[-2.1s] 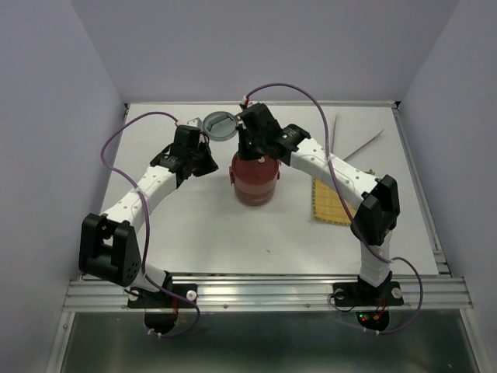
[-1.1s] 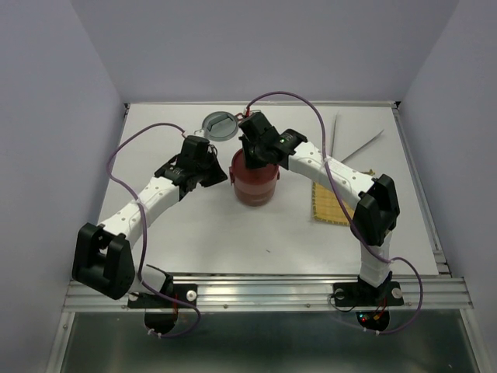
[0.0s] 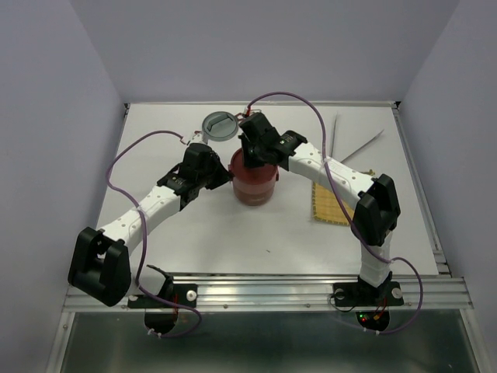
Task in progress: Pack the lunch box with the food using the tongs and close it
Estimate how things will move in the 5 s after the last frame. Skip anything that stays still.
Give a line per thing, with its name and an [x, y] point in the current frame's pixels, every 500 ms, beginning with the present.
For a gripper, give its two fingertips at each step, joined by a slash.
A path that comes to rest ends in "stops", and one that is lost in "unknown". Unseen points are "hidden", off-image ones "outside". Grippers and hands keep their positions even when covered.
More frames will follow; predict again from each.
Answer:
dark red round lunch box: [254, 176] [252, 176] [252, 176] [252, 176] [252, 176] [252, 176] [252, 176] [261, 177] [262, 176] stops
robot's left gripper: [229, 176]/[230, 175] [216, 174]/[218, 173] [209, 182]/[209, 182] [214, 165]/[214, 165] [220, 172]/[220, 172] [219, 173]/[219, 173] [221, 172]/[221, 172] [233, 173]/[233, 173] [226, 173]/[226, 173] [228, 173]/[228, 173] [240, 176]/[240, 176]
robot's right gripper: [243, 164]/[243, 164] [242, 164]/[242, 164] [243, 164]/[243, 164] [243, 164]/[243, 164] [243, 164]/[243, 164] [243, 164]/[243, 164] [243, 164]/[243, 164] [248, 163]/[248, 163] [315, 153]/[315, 153] [302, 195]/[302, 195] [290, 190]/[290, 190]

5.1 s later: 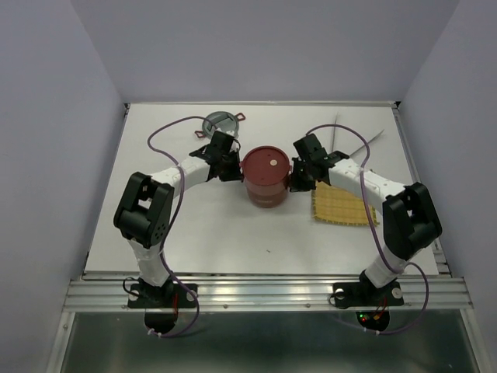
robot's left gripper: [243, 178]/[243, 178] [237, 176]/[237, 176] [225, 169]/[225, 169] [241, 173]/[241, 173] [242, 182]/[242, 182] [222, 171]/[222, 171] [244, 170]/[244, 170] [236, 169]/[236, 169] [234, 164]/[234, 164] [243, 140]/[243, 140] [252, 152]/[252, 152]
robot's right gripper: [288, 190]/[288, 190] [290, 188]/[290, 188] [299, 184]/[299, 184] [290, 182]/[290, 182] [287, 183]/[287, 183] [286, 184]/[286, 184] [287, 185]/[287, 185] [287, 184]/[287, 184] [296, 159]/[296, 159] [270, 162]/[270, 162] [277, 160]/[277, 160]

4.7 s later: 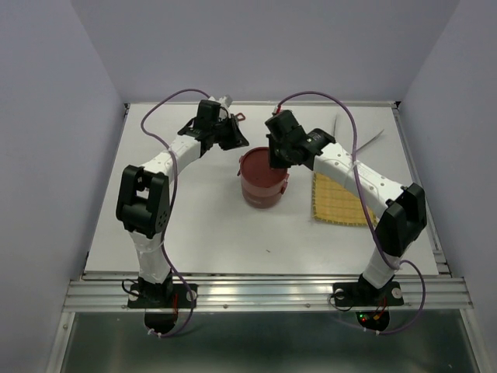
robot's left gripper: [248, 144]/[248, 144] [251, 155]/[251, 155] [242, 165]/[242, 165] [229, 184]/[229, 184] [231, 181]/[231, 181] [232, 181]/[232, 181] [235, 181]/[235, 181] [235, 181]/[235, 181] [235, 180]/[235, 180] [235, 180]/[235, 180] [244, 179]/[244, 179]
robot's right gripper: [273, 163]/[273, 163] [276, 158]/[276, 158] [270, 154]/[270, 154] [274, 153]/[274, 153] [270, 159]/[270, 159] [263, 168]/[263, 168] [261, 168]/[261, 168] [262, 161]/[262, 161] [260, 169]/[260, 169] stops

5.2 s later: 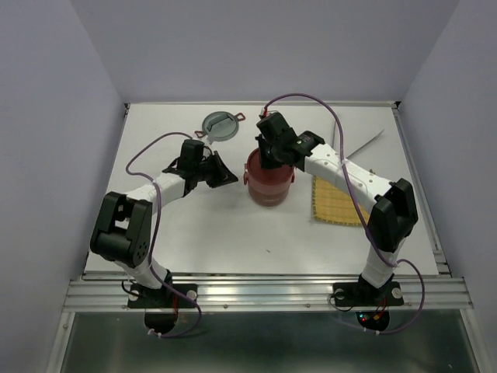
dark red round lunch box: [269, 176] [269, 176] [271, 175] [273, 175] [274, 176] [273, 176] [278, 174] stops
robot's left gripper: [237, 178]/[237, 178] [231, 181]/[231, 181] [245, 182]/[245, 182] [230, 177]/[230, 177] [248, 175]/[248, 175] [232, 171]/[232, 171] [257, 186]/[257, 186] [251, 171]/[251, 171] [245, 177]/[245, 177] [244, 177]/[244, 177] [256, 184]/[256, 184]
robot's right gripper: [260, 166]/[260, 166] [259, 166]/[259, 166] [260, 166]/[260, 166] [259, 166]/[259, 166] [260, 166]/[260, 166] [258, 166]/[258, 166] [260, 166]/[260, 166] [277, 163]/[277, 163] [330, 181]/[330, 181] [319, 181]/[319, 181] [299, 179]/[299, 179]

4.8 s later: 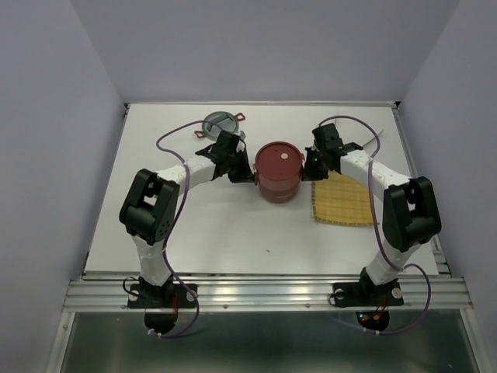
robot's left gripper: [256, 180]/[256, 180] [249, 175]/[249, 175] [242, 176]/[242, 176] [250, 180]/[250, 180] [252, 173]/[252, 173] [248, 173]/[248, 173] [232, 168]/[232, 168] [249, 177]/[249, 177] [248, 182]/[248, 182] [238, 171]/[238, 171] [248, 176]/[248, 176]
robot's right gripper: [300, 179]/[300, 179] [302, 178]/[302, 178] [315, 163]/[315, 163] [302, 163]/[302, 163] [298, 168]/[298, 168] [298, 176]/[298, 176] [317, 166]/[317, 166] [296, 176]/[296, 176] [298, 179]/[298, 179] [312, 170]/[312, 170] [290, 169]/[290, 169]

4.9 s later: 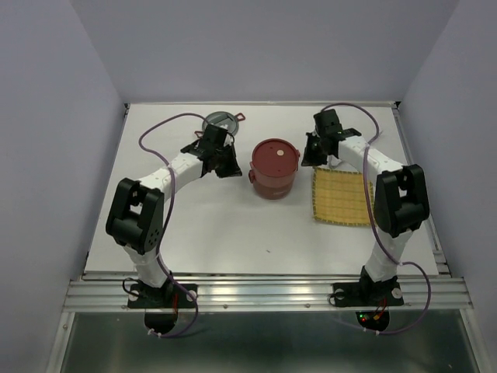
robot's left gripper: [242, 174]/[242, 174] [251, 182]/[251, 182] [235, 161]/[235, 161] [233, 169]/[233, 169] [222, 153]/[222, 153] [221, 146]/[221, 146] [202, 113]/[214, 110] [202, 116]/[219, 117] [211, 118]/[224, 120] [217, 120]/[230, 123] [218, 124]/[231, 127]
robot's right gripper: [300, 165]/[300, 165] [289, 175]/[289, 175] [302, 161]/[302, 161] [290, 140]/[290, 140] [291, 119]/[291, 119] [282, 135]/[283, 135] [288, 145]/[290, 145] [294, 140]/[305, 143] [293, 146]/[304, 150] stops

